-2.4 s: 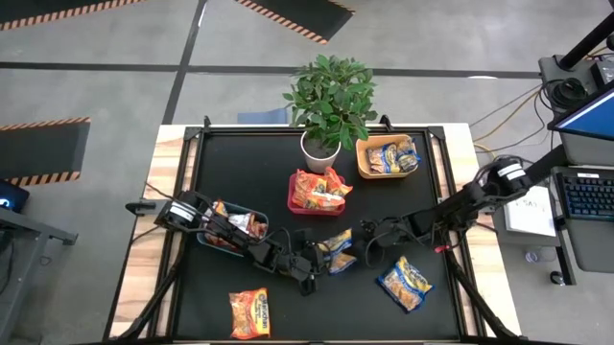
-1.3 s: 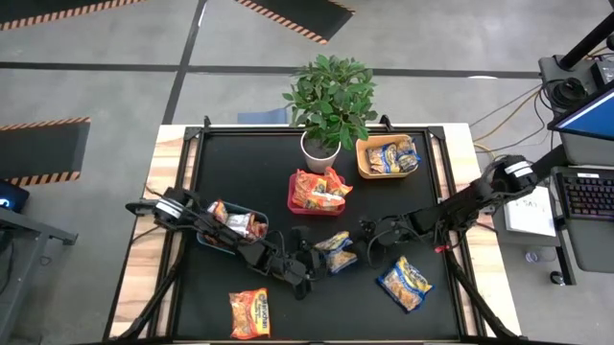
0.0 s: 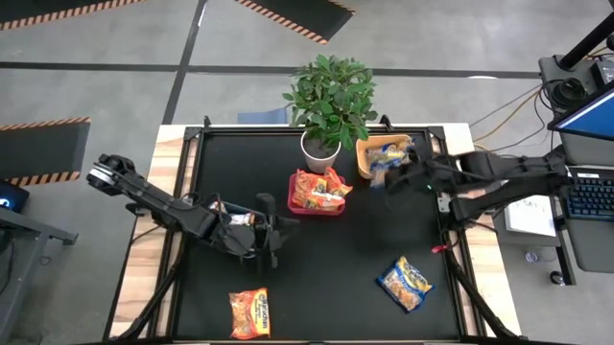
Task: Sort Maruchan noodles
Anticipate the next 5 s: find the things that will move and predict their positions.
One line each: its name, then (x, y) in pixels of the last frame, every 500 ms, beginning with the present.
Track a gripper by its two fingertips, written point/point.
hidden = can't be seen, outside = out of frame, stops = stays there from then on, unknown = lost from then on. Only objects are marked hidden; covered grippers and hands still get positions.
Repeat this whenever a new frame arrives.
blue noodle packet: (380, 168) (377, 164) (373, 160) (372, 158) (371, 158) hidden hidden (370, 157) stops
blue noodle packet: (405, 284) (405, 284) (405, 284) (405, 284) (405, 284) (405, 284) (405, 284) (399, 280) (372, 261) (353, 248) (350, 246)
left gripper: (299, 221)/(299, 225) (299, 221)/(299, 225) (299, 221)/(299, 225) (299, 221)/(299, 225) (299, 221)/(299, 225) (299, 221)/(299, 225) (299, 221)/(299, 225) (298, 221)/(298, 225) (298, 221)/(298, 225) (301, 227)/(301, 231) (307, 242)/(307, 245)
right gripper: (380, 167)/(381, 172) (375, 162)/(376, 168) (370, 157)/(371, 163) (367, 155)/(368, 162) (364, 155)/(365, 164) (361, 172)/(363, 182) (359, 214)/(364, 225) (357, 247)/(363, 258) (355, 246)/(354, 254) stops

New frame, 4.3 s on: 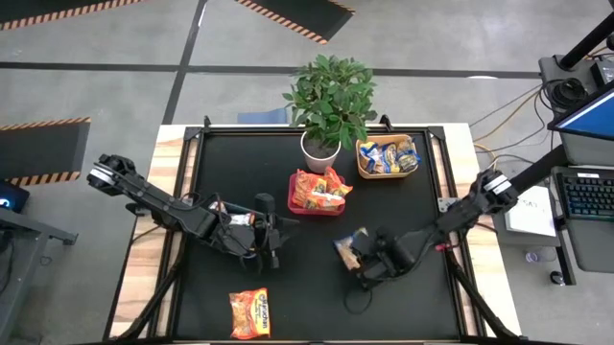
blue noodle packet: (355, 249) (351, 247) (347, 245) (347, 246) (347, 246) (347, 246) (347, 246) (347, 246) (343, 245) stops
left gripper: (298, 221)/(298, 225) (305, 236)/(305, 240) (311, 250)/(311, 254) (316, 251)/(316, 255) (319, 252)/(319, 255) (321, 250)/(321, 254) (330, 249)/(330, 253) stops
right gripper: (353, 245)/(349, 251) (356, 247)/(353, 253) (359, 248)/(357, 254) (359, 245)/(358, 252) (362, 242)/(362, 249) (369, 239)/(368, 245) (368, 230)/(369, 242) (364, 231)/(367, 248) (355, 233)/(360, 252) (346, 237)/(350, 251) (343, 240)/(346, 246)

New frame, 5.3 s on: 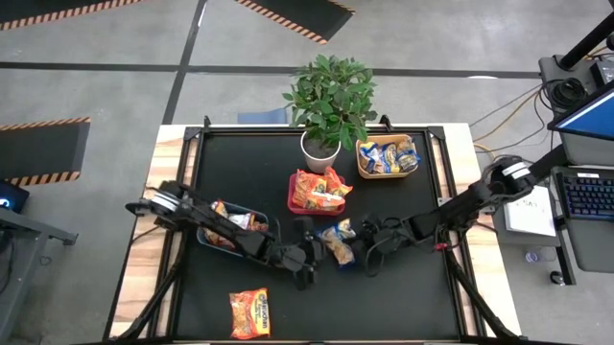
blue noodle packet: (339, 242) (355, 206) (383, 155) stops
left gripper: (326, 243)/(326, 247) (323, 230)/(323, 234) (314, 219)/(315, 224) (313, 219)/(314, 224) (311, 219)/(312, 224) (309, 221)/(311, 227) (305, 226)/(308, 234) (303, 231)/(306, 240) (302, 237)/(304, 246) (300, 241)/(302, 251) (300, 243)/(302, 252)
right gripper: (343, 240)/(346, 245) (360, 204)/(362, 210) (386, 158)/(388, 164) (382, 157)/(384, 163) (378, 156)/(379, 162) (376, 154)/(378, 161) (379, 153)/(381, 162) (377, 152)/(378, 161) (370, 155)/(371, 161) (372, 160)/(373, 166) (374, 165)/(375, 171)

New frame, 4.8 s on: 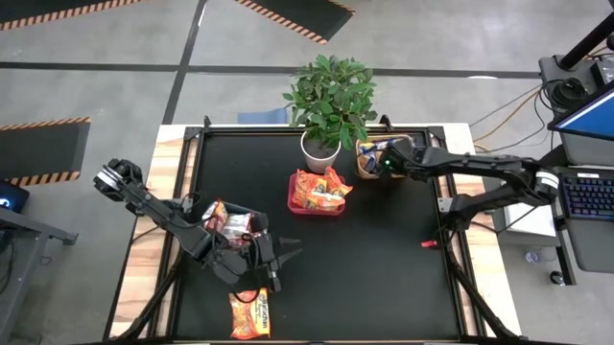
orange noodle packet: (249, 313) (249, 313) (249, 313) (249, 313) (249, 313) (249, 313) (249, 313) (249, 313) (252, 312) (263, 307) (275, 295)
left gripper: (300, 241)/(302, 251) (299, 245)/(301, 254) (298, 249)/(299, 258) (284, 274)/(282, 283) (272, 295)/(266, 304) (264, 301)/(259, 309) (255, 312)/(265, 317) (250, 316)/(260, 320) (253, 314)/(264, 318) (263, 310)/(272, 315) (271, 301)/(279, 306)
right gripper: (374, 162)/(375, 168) (375, 171)/(375, 176) (375, 179)/(375, 185) (370, 188)/(371, 195) (365, 194)/(367, 200) (362, 186)/(362, 190) stops

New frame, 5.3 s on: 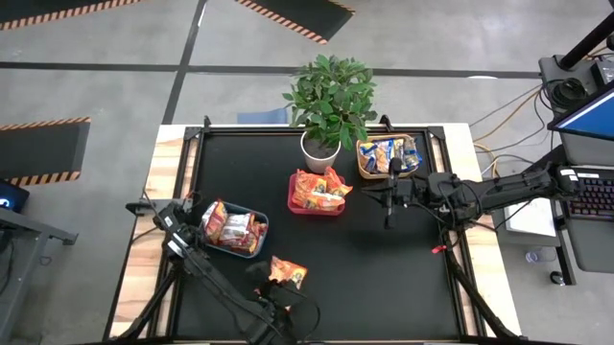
orange noodle packet: (282, 283) (283, 282) (283, 282) (283, 282) (283, 283) (285, 278) (298, 249) (303, 235) (314, 246) (320, 252) (319, 253)
left gripper: (274, 290)/(282, 295) (265, 294)/(273, 300) (268, 284)/(278, 294) (270, 275)/(280, 291) (280, 273)/(285, 288) (293, 268)/(294, 277) (303, 245)/(306, 251) (305, 239)/(308, 244) (315, 247)/(317, 255) (314, 249)/(315, 258) (300, 244)/(300, 253)
right gripper: (361, 188)/(362, 193) (361, 205)/(362, 209) (360, 209)/(361, 213) (360, 210)/(361, 214) (360, 210)/(361, 214) (360, 210)/(361, 214) (360, 208)/(361, 212) (360, 205)/(361, 209) (360, 205)/(361, 209) (356, 209)/(358, 213) (348, 219)/(350, 224)

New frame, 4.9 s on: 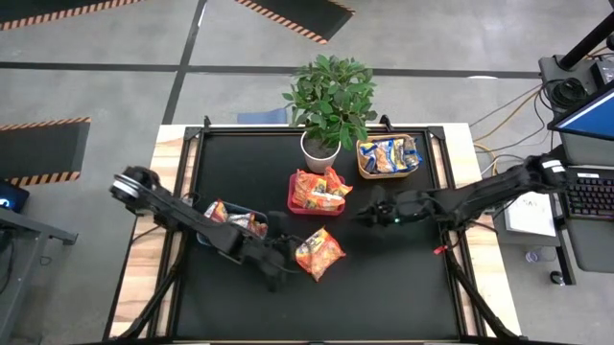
right gripper: (349, 217)/(351, 221) (343, 230)/(346, 235) (338, 241)/(341, 247) (334, 243)/(337, 249) (330, 243)/(334, 251) (327, 242)/(332, 252) (324, 241)/(330, 253) (322, 240)/(329, 254) (322, 240)/(328, 254) stops

